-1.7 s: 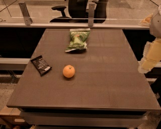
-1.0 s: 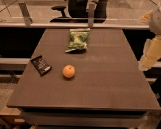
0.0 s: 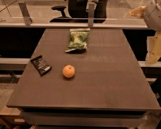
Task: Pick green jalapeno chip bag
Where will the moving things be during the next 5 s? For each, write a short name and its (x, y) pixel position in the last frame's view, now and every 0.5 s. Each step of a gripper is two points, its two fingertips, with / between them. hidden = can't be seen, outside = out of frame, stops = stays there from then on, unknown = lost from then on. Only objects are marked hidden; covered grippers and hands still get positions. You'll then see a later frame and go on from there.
robot gripper: (124, 16)/(148, 64) (120, 12)/(147, 61) (116, 9)/(145, 59) (104, 3)/(139, 48) (92, 4)/(133, 40) (87, 9)/(127, 38) (83, 13)/(124, 33) (78, 17)/(119, 29) (73, 23)/(113, 28) (70, 26)/(108, 28) (68, 29)/(103, 32)

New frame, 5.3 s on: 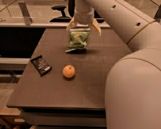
green jalapeno chip bag: (78, 40) (78, 40) (78, 40) (78, 40) (78, 40) (78, 40) (78, 40) (77, 37) (74, 30) (75, 24) (75, 18)
robot gripper: (67, 30)/(100, 36) (66, 34)/(98, 41) (65, 38)/(95, 44) (67, 39)/(92, 45) (70, 41)/(87, 45) (72, 42)/(84, 44) (73, 41)/(83, 42) (72, 38)/(82, 40) (70, 29)/(81, 32) (70, 24)/(81, 28) (71, 19)/(81, 23)

